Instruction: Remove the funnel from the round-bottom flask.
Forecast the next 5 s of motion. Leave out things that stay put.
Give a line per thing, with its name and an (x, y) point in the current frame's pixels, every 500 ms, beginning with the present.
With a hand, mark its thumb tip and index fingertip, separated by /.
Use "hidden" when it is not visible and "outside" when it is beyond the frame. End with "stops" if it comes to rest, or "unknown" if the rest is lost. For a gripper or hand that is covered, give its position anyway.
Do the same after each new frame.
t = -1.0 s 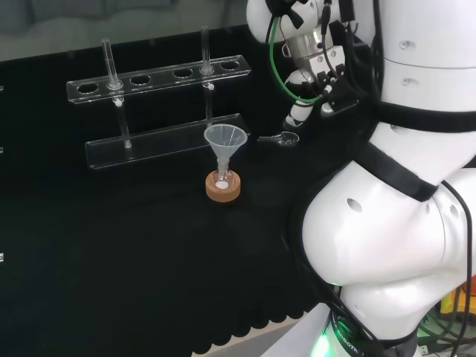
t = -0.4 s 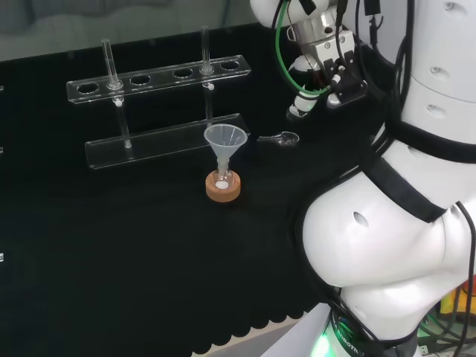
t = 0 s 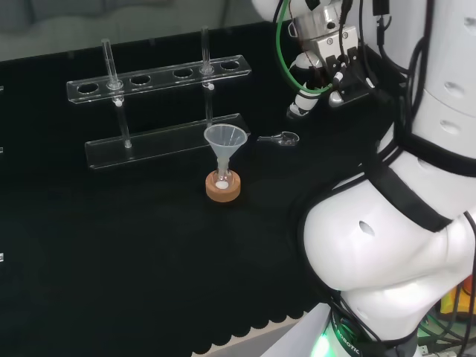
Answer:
translucent plastic funnel: (225, 144) (225, 144) (225, 144) (225, 144) (225, 144) (225, 144) (225, 144) (225, 144) (225, 144) (227, 140) (226, 134)
robot hand: (291, 115)/(310, 110) (269, 125)/(286, 121) (240, 133)/(254, 132) (233, 140)/(247, 137) (225, 147)/(240, 142) (217, 153)/(234, 147) (217, 157)/(234, 150) (218, 161)/(234, 152) (222, 161)/(233, 151) (221, 154)/(231, 148) (219, 149)/(231, 143)

